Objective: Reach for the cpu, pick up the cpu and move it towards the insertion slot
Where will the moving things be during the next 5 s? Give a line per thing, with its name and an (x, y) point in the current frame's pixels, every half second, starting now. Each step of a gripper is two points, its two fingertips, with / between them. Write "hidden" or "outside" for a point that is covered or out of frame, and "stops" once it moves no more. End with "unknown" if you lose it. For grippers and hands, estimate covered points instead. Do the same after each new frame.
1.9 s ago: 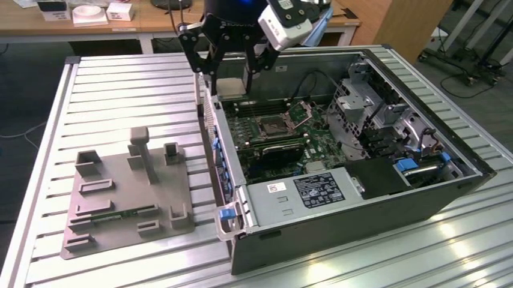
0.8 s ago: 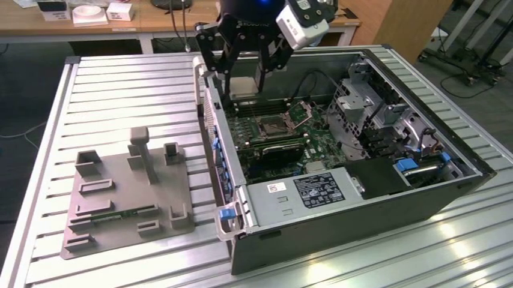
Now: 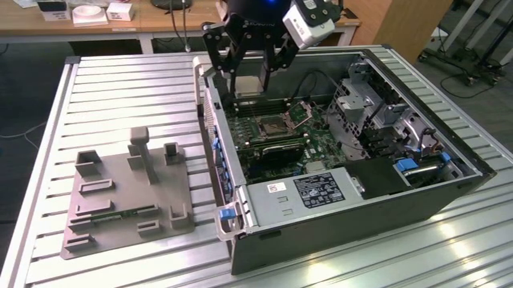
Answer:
square silver CPU: (248, 86) (252, 86) (255, 86) (257, 86) (260, 86) (263, 86) (265, 86) (267, 86) stops
gripper: (263, 88)/(235, 89) (266, 88)/(239, 89) (269, 88)/(243, 89) (271, 87)/(245, 89) (274, 87)/(247, 89) (276, 87)/(250, 89) (279, 87)/(253, 89) stops

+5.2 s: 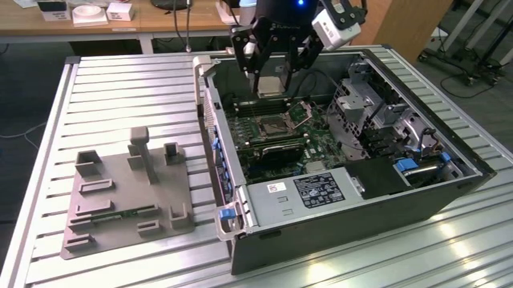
square silver CPU: (270, 86) (275, 84) (281, 82) (285, 81) (289, 79) (293, 77) (294, 75) (293, 72) (291, 68) (287, 65) (284, 63)
gripper: (283, 88)/(257, 89) (286, 86)/(261, 88) (291, 84)/(267, 85) (298, 84)/(274, 85) (302, 82)/(279, 83) (304, 79)/(281, 80) (304, 77)/(282, 78) (304, 73)/(282, 74) (300, 69)/(279, 70) (297, 67)/(277, 68) (293, 63)/(274, 64)

